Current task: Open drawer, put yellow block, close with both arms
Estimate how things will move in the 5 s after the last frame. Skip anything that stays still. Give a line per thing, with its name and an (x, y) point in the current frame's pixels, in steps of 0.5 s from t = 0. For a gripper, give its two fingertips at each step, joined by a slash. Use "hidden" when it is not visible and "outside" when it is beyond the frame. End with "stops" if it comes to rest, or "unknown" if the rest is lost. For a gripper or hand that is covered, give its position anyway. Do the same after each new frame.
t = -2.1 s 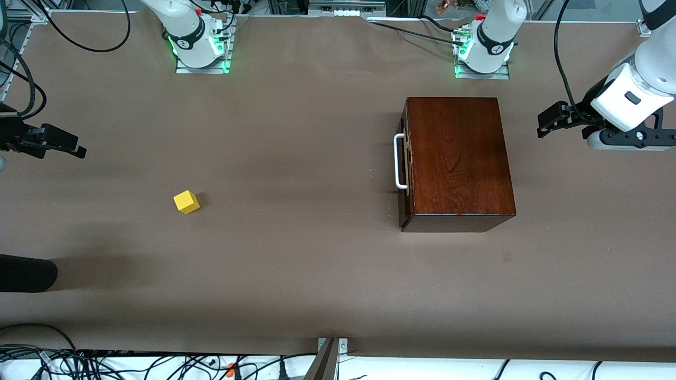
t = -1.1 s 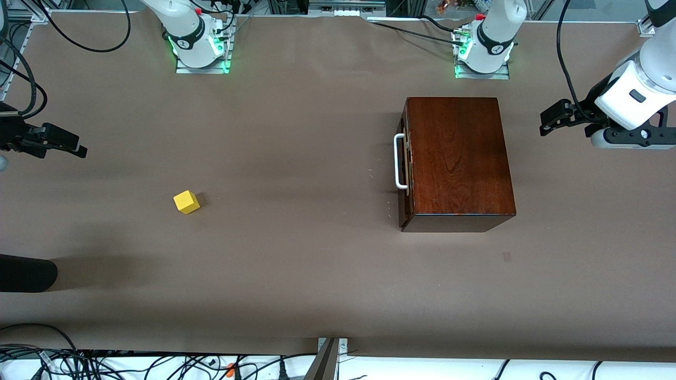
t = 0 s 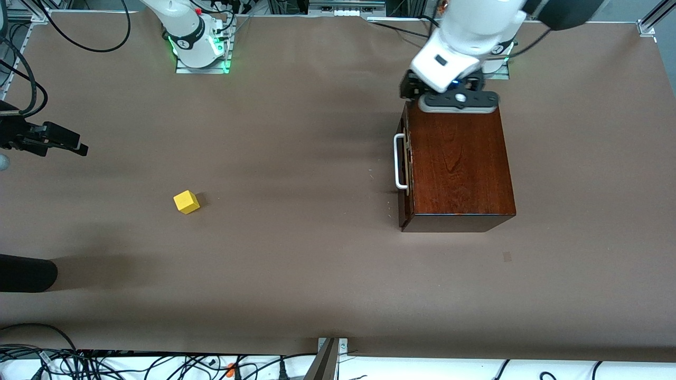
wooden drawer with white handle: (450, 164) (450, 164) (450, 164) (450, 164) (450, 164) (450, 164) (445, 164) (433, 164) (422, 164) (414, 164) (402, 163)
robot's left gripper: (412, 105)/(452, 106) (380, 115)/(418, 115) (366, 137)/(400, 139) (366, 153)/(398, 155) (367, 159)/(397, 159) (371, 164)/(400, 163) (367, 164)/(395, 163) (352, 163)/(380, 161) (335, 160)/(364, 159) (329, 163)/(358, 161) (320, 162)/(349, 161)

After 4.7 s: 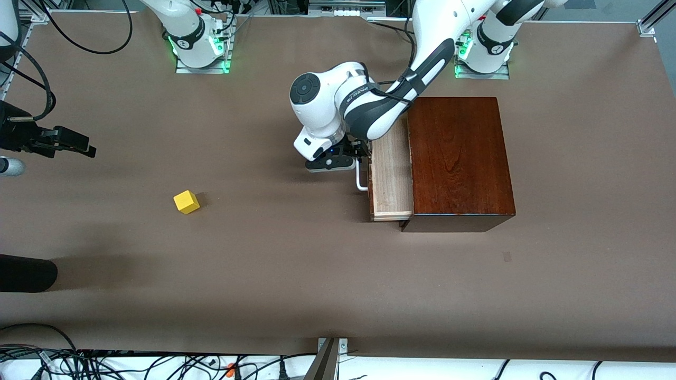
yellow block: (187, 202) (187, 202) (187, 202) (187, 202) (187, 202) (187, 202) (187, 202) (187, 202) (189, 202) (215, 189) (245, 175)
wooden drawer with white handle: (412, 164) (395, 163) stops
robot's left gripper: (329, 163)/(358, 161) (312, 157)/(341, 157) (312, 153)/(344, 152) (360, 162)/(397, 156) (422, 172)/(461, 167) (511, 159)/(552, 162) (544, 141)/(585, 147) (544, 141)/(585, 147) (547, 142)/(590, 148) stops
robot's right gripper: (55, 153)/(92, 153) (61, 158)/(99, 158) (63, 161)/(100, 161) (63, 161)/(100, 161) (84, 170)/(120, 169) (139, 209)/(171, 199) (162, 215)/(189, 201) (171, 209)/(196, 195) (179, 206)/(196, 197) (170, 198)/(187, 193) (205, 183)/(224, 184)

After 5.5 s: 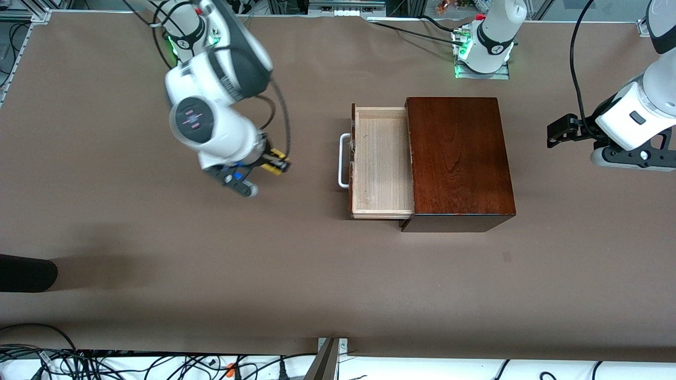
yellow block: (274, 161) (309, 153) (344, 144) (377, 135) stops
robot's left gripper: (549, 144)/(593, 148) (550, 144)/(593, 148) (551, 144)/(594, 148) (551, 144)/(595, 148) (549, 144)/(593, 148) (545, 144)/(589, 149) (536, 144)/(578, 150) (481, 133)/(521, 146) (388, 116)/(415, 140) (351, 118)/(356, 149) (338, 126)/(334, 156)
robot's right gripper: (269, 154)/(284, 164) (333, 122)/(343, 138) (369, 130)/(370, 147) (380, 129)/(380, 145) (381, 126)/(380, 144) (377, 123)/(375, 152) (332, 122)/(336, 155) (249, 137)/(268, 168) (166, 154)/(194, 179) (109, 156)/(143, 170) (77, 138)/(115, 144)

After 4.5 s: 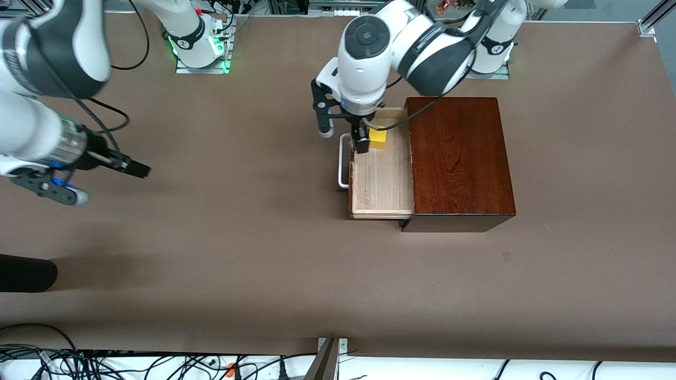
yellow block: (377, 136) (377, 136) (377, 136) (377, 136) (377, 136) (378, 136) (398, 137) hidden hidden hidden hidden
wooden drawer with white handle: (395, 163) (395, 163) (395, 163) (395, 163) (395, 163) (396, 162) (417, 163) (440, 164) (449, 164) stops
robot's left gripper: (351, 118)/(357, 149) (338, 126)/(334, 156) (334, 138)/(330, 166) (344, 142)/(340, 170) (347, 139)/(343, 168) (348, 139)/(346, 167) (368, 140)/(369, 169) (391, 140)/(394, 169) (400, 139)/(405, 169) (394, 138)/(404, 166) (368, 126)/(392, 146)
robot's right gripper: (111, 156)/(145, 171) (77, 139)/(115, 145) (59, 128)/(98, 129) (46, 120)/(87, 120) stops

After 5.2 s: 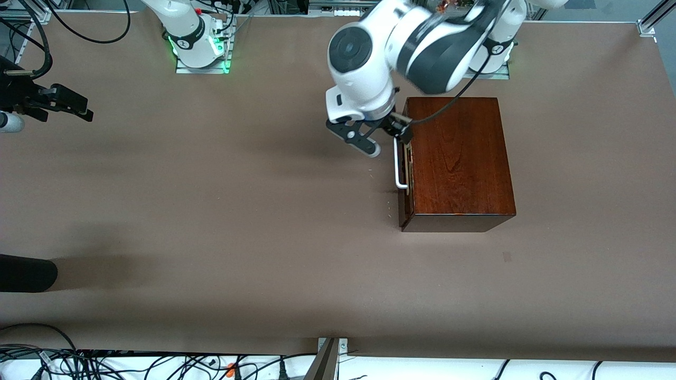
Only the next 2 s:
robot's left gripper: (372, 122)/(401, 140) (409, 127)/(450, 133) (490, 127)/(535, 126) (536, 127)/(580, 127) (553, 122)/(596, 125)

